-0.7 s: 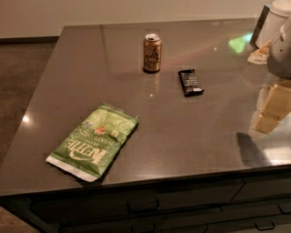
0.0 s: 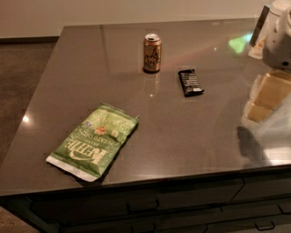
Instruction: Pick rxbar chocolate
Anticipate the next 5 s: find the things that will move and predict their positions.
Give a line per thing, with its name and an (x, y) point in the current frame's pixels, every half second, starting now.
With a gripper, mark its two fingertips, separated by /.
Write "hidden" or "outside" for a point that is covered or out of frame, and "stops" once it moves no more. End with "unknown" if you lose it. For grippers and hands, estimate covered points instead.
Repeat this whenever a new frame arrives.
robot gripper: (247, 124)/(251, 55) (227, 97)/(251, 49) (207, 85)/(244, 50) (189, 81)/(231, 56) (178, 85)/(218, 65) (175, 87)/(215, 70) (175, 90)/(209, 74) (176, 90)/(203, 78) (181, 88)/(197, 80) (184, 86)/(193, 81) (184, 86)/(193, 81)

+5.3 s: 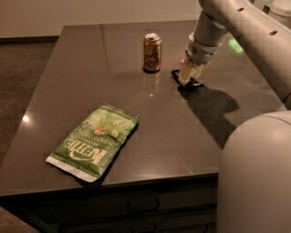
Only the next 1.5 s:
black chocolate RXBAR: (187, 79) (186, 73) (185, 66) (190, 85)
robot gripper: (183, 84)/(191, 79) (183, 76)/(189, 72) (181, 70)/(187, 67) (184, 59)/(187, 58)

